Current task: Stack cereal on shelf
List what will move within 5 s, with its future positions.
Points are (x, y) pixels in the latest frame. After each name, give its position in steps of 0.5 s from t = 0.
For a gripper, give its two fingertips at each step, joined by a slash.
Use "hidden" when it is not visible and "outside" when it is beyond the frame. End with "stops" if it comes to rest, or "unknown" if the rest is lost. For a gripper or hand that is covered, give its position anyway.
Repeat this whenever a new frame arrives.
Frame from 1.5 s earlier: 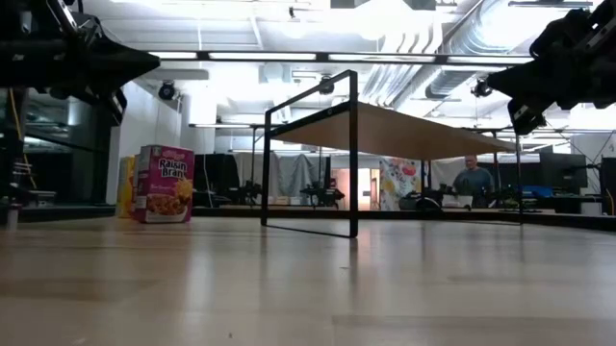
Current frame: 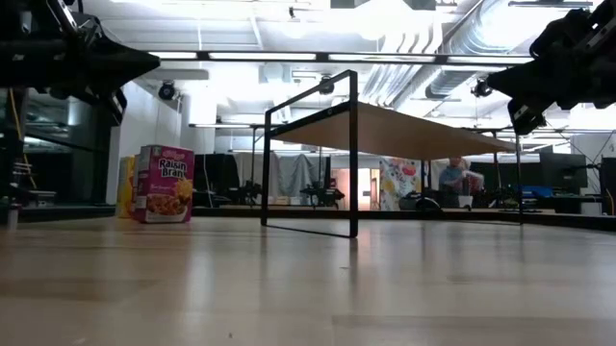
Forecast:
robot's right gripper: (488, 81)/(488, 81) (488, 81)/(488, 81) (488, 81)/(488, 81) (488, 81)/(488, 81) (488, 81)/(488, 81) outside outside outside outside outside outside

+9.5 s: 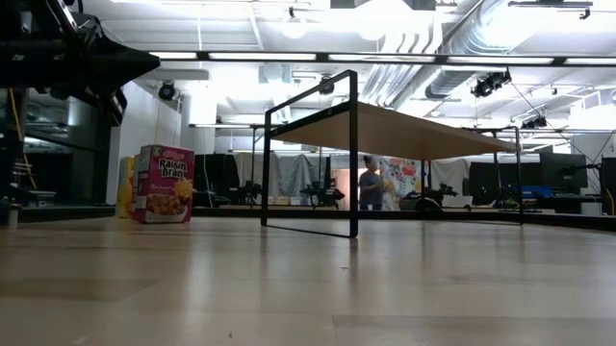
red cereal box: hidden hidden hidden hidden hidden hidden hidden hidden (389, 14) (384, 44) (401, 80)
robot's right gripper: outside outside outside outside outside outside outside (609, 6)/(571, 18) outside (388, 35)/(395, 33) (403, 65)/(410, 65)

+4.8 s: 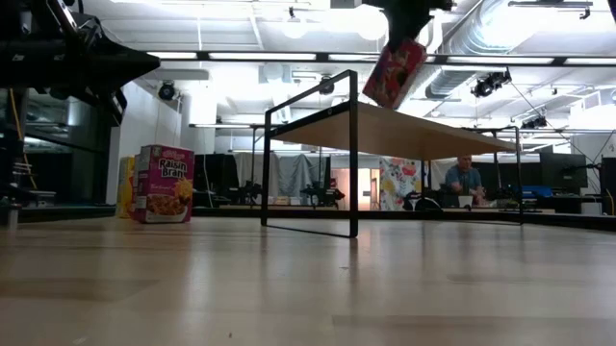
red cereal box: (395, 74) (410, 89) (413, 97) (420, 101) (433, 100) (428, 104) (418, 109) (415, 110) stops
robot's right gripper: (395, 55)/(402, 54) (409, 72)/(412, 73) (415, 74)/(411, 72) (410, 88)/(405, 87) (433, 87)/(427, 87) (424, 94)/(419, 93) (412, 100)/(407, 99) (417, 100)/(412, 99) (421, 101)/(410, 98) (419, 94)/(405, 91) (406, 60)/(398, 60)

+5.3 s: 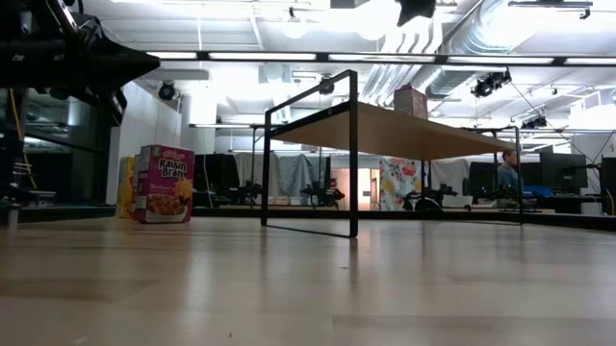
robot's left gripper: (160, 65)/(160, 65) (160, 65)/(160, 65) (160, 65)/(160, 65) (161, 54)/(161, 53) (173, 61)/(176, 52) (168, 110)/(182, 109) (163, 144)/(176, 145) (157, 156)/(169, 158) (155, 157)/(167, 161) (159, 148)/(172, 149) (159, 143)/(172, 144)
robot's right gripper: outside/(398, 25) (512, 12)/(496, 46) (461, 1)/(438, 40) outside outside outside/(420, 5) outside/(421, 14) outside/(420, 16) stops

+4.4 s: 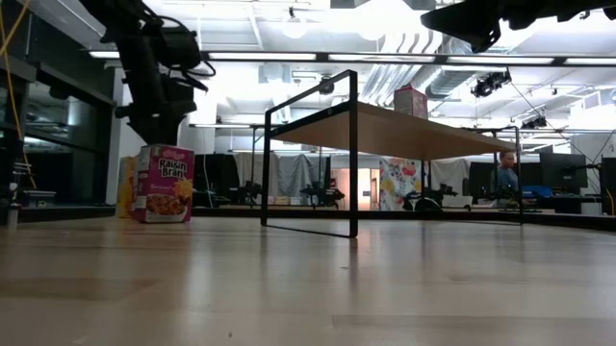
robot's left gripper: (159, 152)/(171, 154) (159, 143)/(172, 144) (161, 142)/(175, 143) (156, 155)/(169, 157) (164, 152)/(177, 153) (170, 142)/(184, 145) (171, 143)/(185, 146) (165, 150)/(181, 154) (170, 162)/(185, 165) (158, 166)/(172, 169) (175, 155)/(183, 156)
robot's right gripper: outside/(421, 19) outside/(421, 19) outside/(421, 22) outside/(421, 24) outside/(421, 24) outside/(421, 24) (436, 3)/(421, 28) (435, 3)/(421, 28) (436, 10)/(422, 34) stops

